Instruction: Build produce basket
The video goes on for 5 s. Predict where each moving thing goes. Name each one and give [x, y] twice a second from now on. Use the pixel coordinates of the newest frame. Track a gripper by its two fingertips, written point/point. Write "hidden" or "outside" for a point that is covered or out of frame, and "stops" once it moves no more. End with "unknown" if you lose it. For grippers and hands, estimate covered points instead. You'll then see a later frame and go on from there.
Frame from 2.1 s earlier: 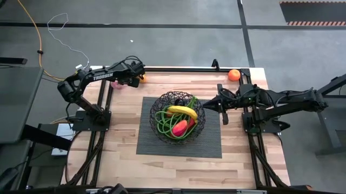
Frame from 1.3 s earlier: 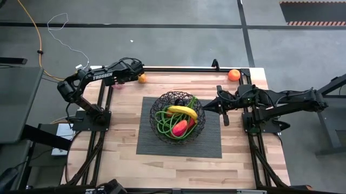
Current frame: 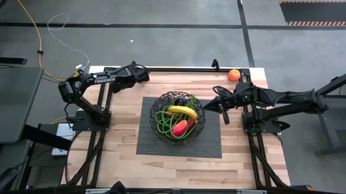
pink round fruit: [117, 84] [117, 84] [116, 83] [117, 81] [118, 82] [120, 83] [121, 87] [123, 93] [125, 99] [128, 104] [128, 106]
robot's left gripper: [119, 83]/[130, 78] [121, 86]/[132, 80] [121, 87]/[131, 81] [108, 86]/[117, 81] [108, 82]/[116, 78] [108, 78]/[116, 74] [111, 82]/[119, 77] [111, 92]/[119, 87] [117, 98]/[126, 93] [120, 102]/[130, 98] [121, 104]/[131, 102]
robot's right gripper: [203, 108]/[203, 108] [204, 104]/[204, 104] [206, 101]/[206, 101] stops

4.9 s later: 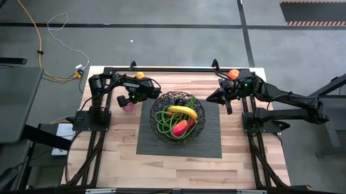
pink round fruit: [129, 106] [128, 106] [132, 96] [151, 80] [158, 86] [165, 93] [172, 99] [172, 100] [171, 99] [173, 100] [174, 102]
robot's left gripper: [121, 104]/[131, 101] [121, 103]/[131, 102] [126, 94]/[138, 92] [146, 77]/[156, 74] [170, 83]/[177, 87] [172, 86]/[177, 92] [172, 92]/[177, 100] [173, 93]/[176, 105] [173, 91]/[176, 103] [174, 95]/[177, 107] [175, 94]/[178, 106]
robot's right gripper: [206, 100]/[206, 100] [206, 100]/[206, 100] [206, 99]/[206, 99] [206, 99]/[206, 99] [211, 95]/[211, 95] stops

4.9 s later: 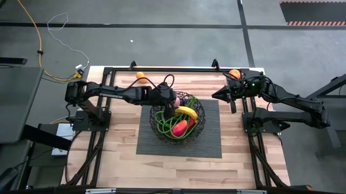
pink round fruit: [174, 102] [173, 103] [169, 104] [165, 106] [162, 107] stops
robot's left gripper: [175, 95]/[178, 107] [174, 96]/[178, 108] [174, 96]/[177, 108] [176, 93]/[179, 106] [177, 85]/[181, 100] [157, 75]/[161, 88] [152, 83]/[153, 96] [153, 91]/[153, 93] [153, 93]/[153, 93] [151, 97]/[151, 97] [151, 98]/[151, 98]
robot's right gripper: [211, 96]/[211, 96] [211, 96]/[211, 96] [211, 96]/[211, 96] [211, 96]/[211, 96] [211, 96]/[211, 96] [211, 93]/[211, 93] [211, 92]/[211, 92] [210, 91]/[210, 91] [208, 87]/[208, 87] [208, 93]/[208, 93] [215, 105]/[215, 105]

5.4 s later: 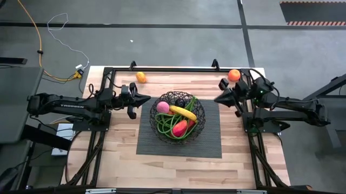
robot's left gripper: [151, 98]/[151, 98] [151, 98]/[151, 98] [151, 97]/[151, 97] [152, 93]/[152, 93] [151, 96]/[151, 96] [151, 96]/[151, 96] [151, 94]/[151, 94] [151, 88]/[151, 88] stops
robot's right gripper: [214, 101]/[214, 101] [210, 95]/[210, 95] [207, 86]/[207, 86] [207, 87]/[207, 87] [206, 89]/[206, 89] [207, 89]/[207, 89] [209, 75]/[209, 75] [212, 68]/[219, 66] [224, 73]/[236, 72] [227, 71]/[239, 72] [229, 71]/[240, 74]

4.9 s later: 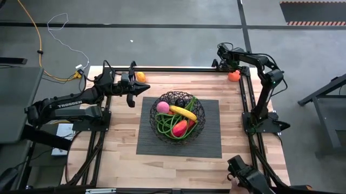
orange round fruit: [234, 75] [233, 76] [232, 78] [229, 79] [219, 82] [210, 86] [206, 90] [206, 91] [202, 93] [190, 121] [191, 123]
robot's left gripper: [150, 86]/[150, 86] [150, 86]/[150, 86] [150, 87]/[150, 87] [150, 86]/[150, 86] [150, 86]/[150, 86] [148, 92]/[148, 92] [148, 93]/[148, 93] [151, 92]/[151, 92] stops
robot's right gripper: [229, 71]/[240, 73] [228, 73]/[238, 77] [224, 77]/[235, 79] [226, 79]/[237, 78] [212, 80]/[222, 77] [203, 87]/[207, 79] [201, 97]/[202, 86] [201, 97]/[202, 86] [198, 99]/[199, 89] [188, 128]/[186, 117] [190, 135]/[188, 123]

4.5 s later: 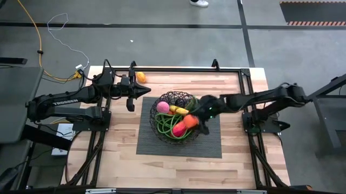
orange round fruit: [190, 121] [191, 123] [191, 125] [192, 127] stops
robot's left gripper: [151, 90]/[151, 90] [151, 90]/[151, 90] [151, 89]/[151, 89] [151, 89]/[151, 89] [151, 89]/[151, 89] [151, 89]/[151, 89] [150, 93]/[150, 93] [146, 94]/[146, 94] [146, 94]/[146, 94] [145, 79]/[147, 82] [140, 68]/[149, 73]
robot's right gripper: [188, 128]/[186, 117] [190, 135]/[188, 123] [189, 132]/[189, 120] [190, 134]/[189, 120] [191, 118]/[192, 104] [204, 102]/[204, 90] stops

